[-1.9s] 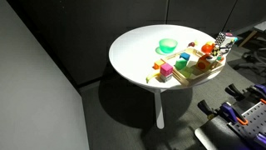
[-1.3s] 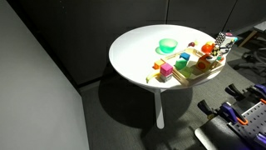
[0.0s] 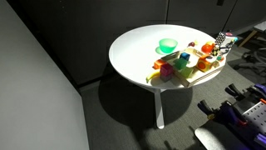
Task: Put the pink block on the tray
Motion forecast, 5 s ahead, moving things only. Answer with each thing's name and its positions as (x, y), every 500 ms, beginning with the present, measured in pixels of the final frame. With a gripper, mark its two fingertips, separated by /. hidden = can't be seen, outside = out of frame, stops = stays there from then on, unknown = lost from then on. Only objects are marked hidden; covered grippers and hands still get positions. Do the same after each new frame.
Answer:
gripper: outside/(220, 6) (217, 11)/(205, 16) (209, 21)/(197, 25) (204, 28)/(191, 32) (198, 33)/(187, 37) (197, 34)/(186, 38) (197, 35)/(185, 39) (191, 42)/(181, 46) (183, 48)/(173, 54) (173, 52)/(163, 58) (167, 55)/(158, 61)

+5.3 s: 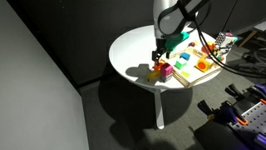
pink block: (166, 69) (166, 69) (166, 69) (167, 69) (167, 69) (168, 67) (172, 60) (173, 56) (173, 56) (173, 57) (172, 59)
gripper: (168, 58)/(158, 64) (169, 61)/(160, 68) (170, 63)/(161, 70) (171, 64)/(162, 71) (171, 67)/(166, 71) (172, 65)/(167, 69) (176, 59)/(171, 62) (177, 55)/(172, 58) (176, 55)/(170, 58) (177, 56)/(172, 59) (179, 55)/(172, 59)

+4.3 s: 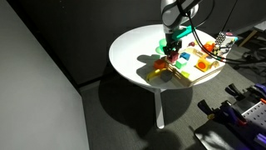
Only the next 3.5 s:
gripper: (177, 55)/(171, 58) (178, 56)/(172, 59) (180, 54)/(171, 59) (178, 52)/(169, 57) (176, 48)/(167, 53) (179, 47)/(169, 52) (185, 47)/(173, 53) (189, 45)/(177, 50)

